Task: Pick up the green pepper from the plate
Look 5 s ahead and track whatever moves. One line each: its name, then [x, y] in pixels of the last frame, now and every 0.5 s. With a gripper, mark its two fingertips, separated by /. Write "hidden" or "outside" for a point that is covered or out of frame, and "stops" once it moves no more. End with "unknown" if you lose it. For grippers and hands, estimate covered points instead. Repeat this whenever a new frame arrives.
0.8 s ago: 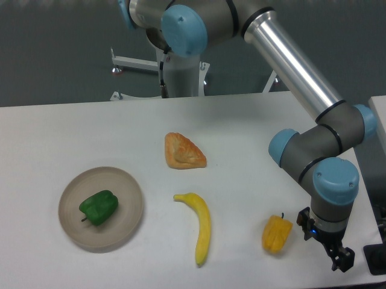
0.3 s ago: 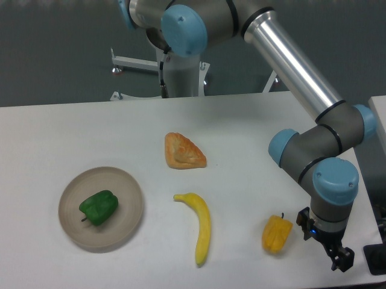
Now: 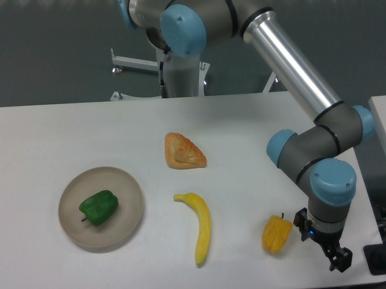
green pepper: [99, 208] [99, 208] [99, 208] [99, 208] [99, 208] [99, 208] [99, 208] [99, 208] [99, 208] [97, 208] [109, 206]
gripper: [332, 267]/[307, 240] [298, 252]/[270, 228] [220, 225]/[189, 208] [151, 213]/[125, 192] [119, 206]/[96, 185] [116, 210]/[92, 190] [116, 210]/[92, 190] [114, 210]/[90, 191] [112, 214]/[88, 197] [108, 212]/[91, 201] [104, 210]/[93, 202]

